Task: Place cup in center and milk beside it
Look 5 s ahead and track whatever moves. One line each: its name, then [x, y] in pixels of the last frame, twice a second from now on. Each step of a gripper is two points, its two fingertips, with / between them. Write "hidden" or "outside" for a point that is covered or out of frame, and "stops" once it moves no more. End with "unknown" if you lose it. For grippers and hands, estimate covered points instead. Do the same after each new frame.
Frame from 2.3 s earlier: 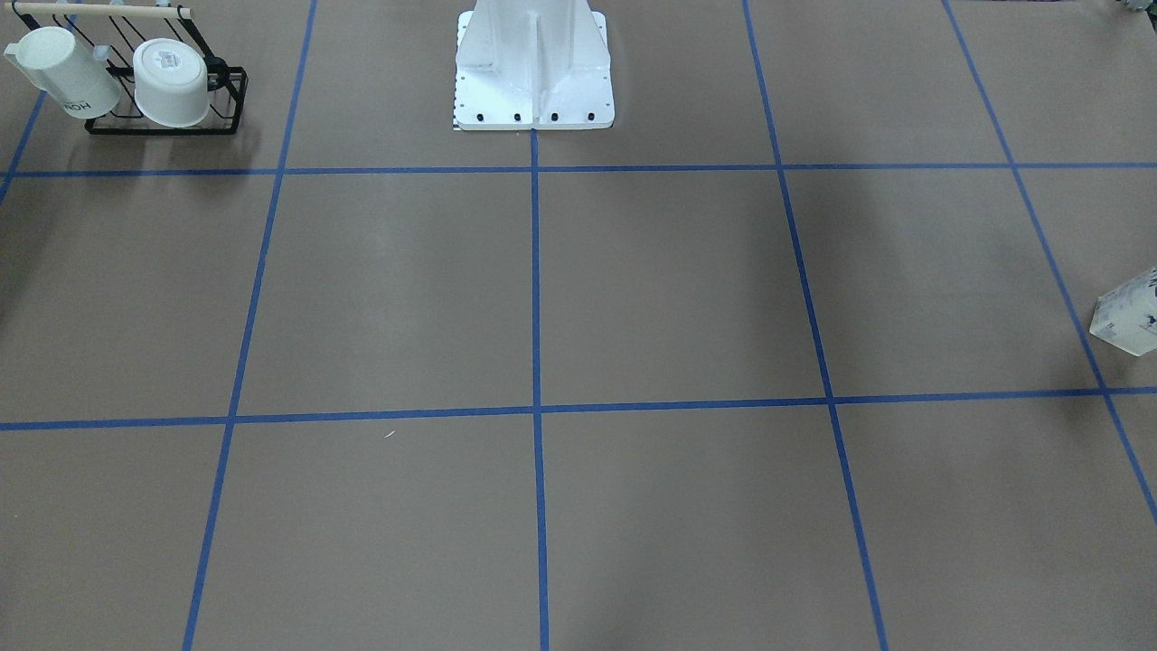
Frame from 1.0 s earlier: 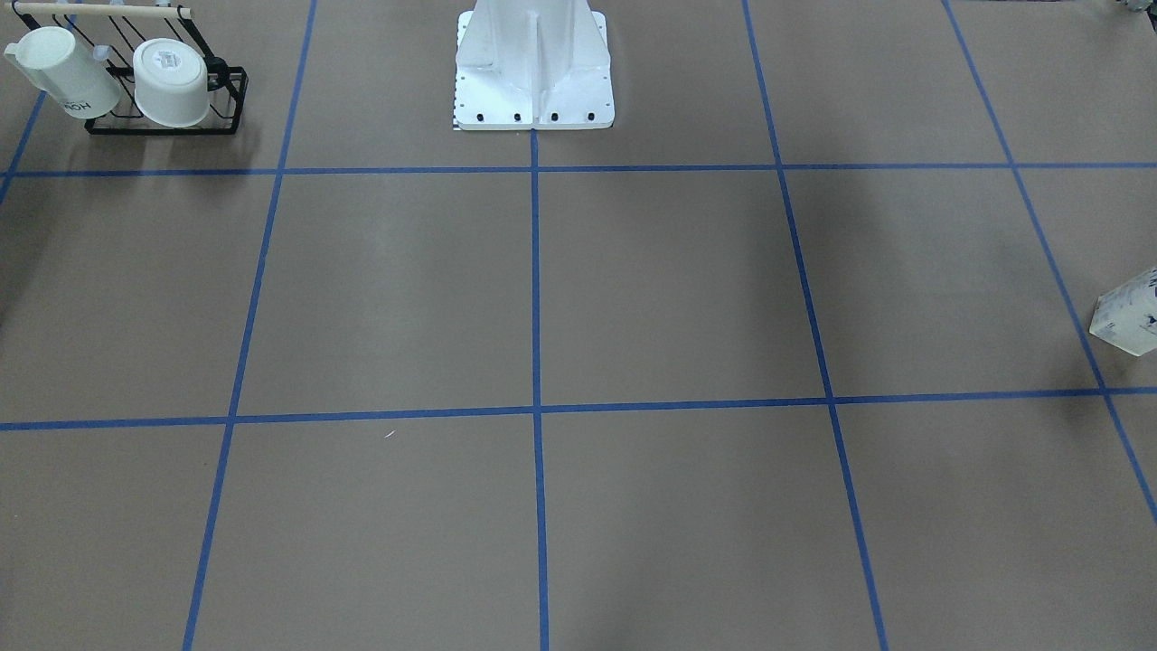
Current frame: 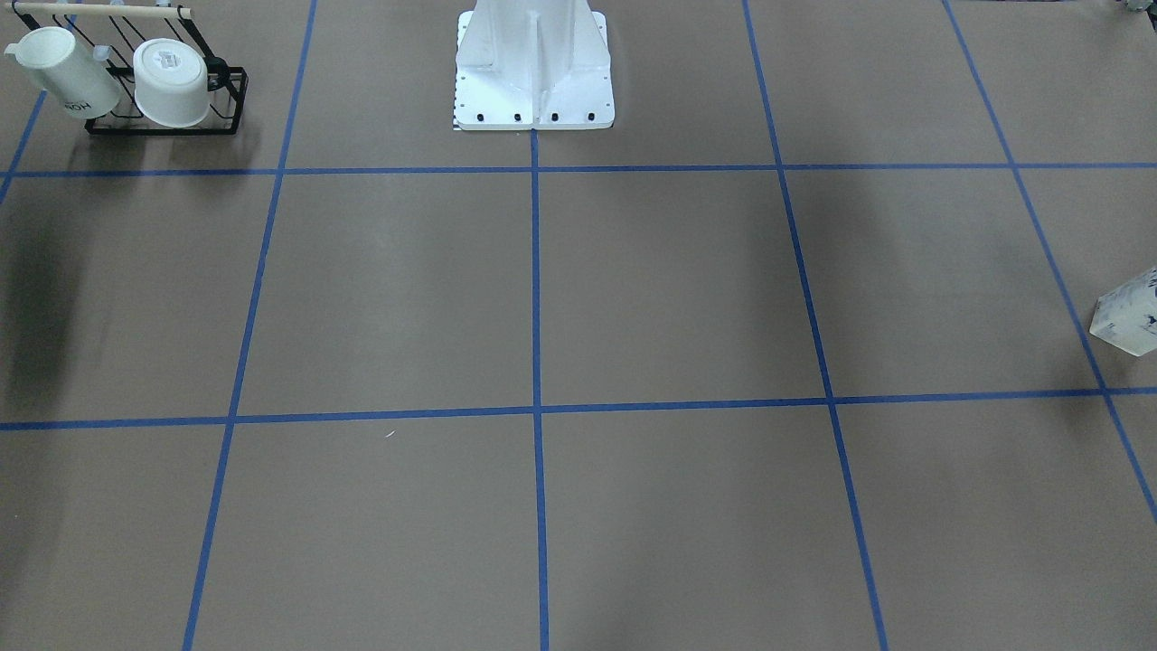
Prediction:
white mug with dark interior: hidden [33, 445] [260, 378] [395, 335] [463, 340] [482, 356] [483, 369] [484, 382] stops
left gripper: outside outside [275, 340]/[255, 358] [377, 310]/[356, 327] [452, 316]/[429, 331] [479, 333]/[450, 342] [490, 347]/[452, 349] [502, 361]/[454, 356] [512, 357]/[455, 349] [399, 351]/[322, 342] [303, 347]/[214, 339]

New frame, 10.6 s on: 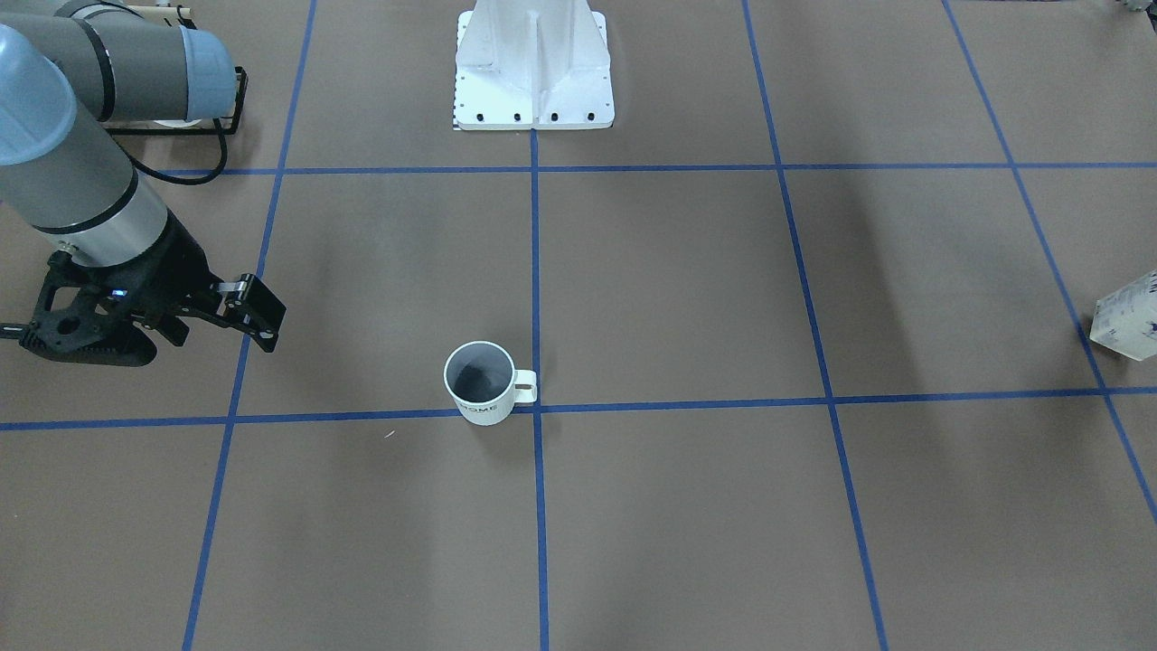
blue and white milk carton: [1134, 318] [1123, 332] [985, 343] [807, 351] [712, 350] [617, 349] [569, 351] stops
left gripper: [271, 345]/[181, 340] [207, 351]/[113, 349] [142, 355]/[47, 354] [94, 358]/[0, 356] [92, 357]/[0, 355] [90, 357]/[0, 355] [86, 354]/[0, 353] [68, 350]/[0, 348] [37, 343]/[0, 342] [5, 336]/[0, 336] outside
right gripper: outside outside outside [821, 312]/[867, 331] [710, 316]/[759, 332] [599, 320]/[652, 332] [540, 318]/[604, 326] [642, 304]/[710, 309] [877, 282]/[935, 287] [1111, 261]/[1155, 264] outside

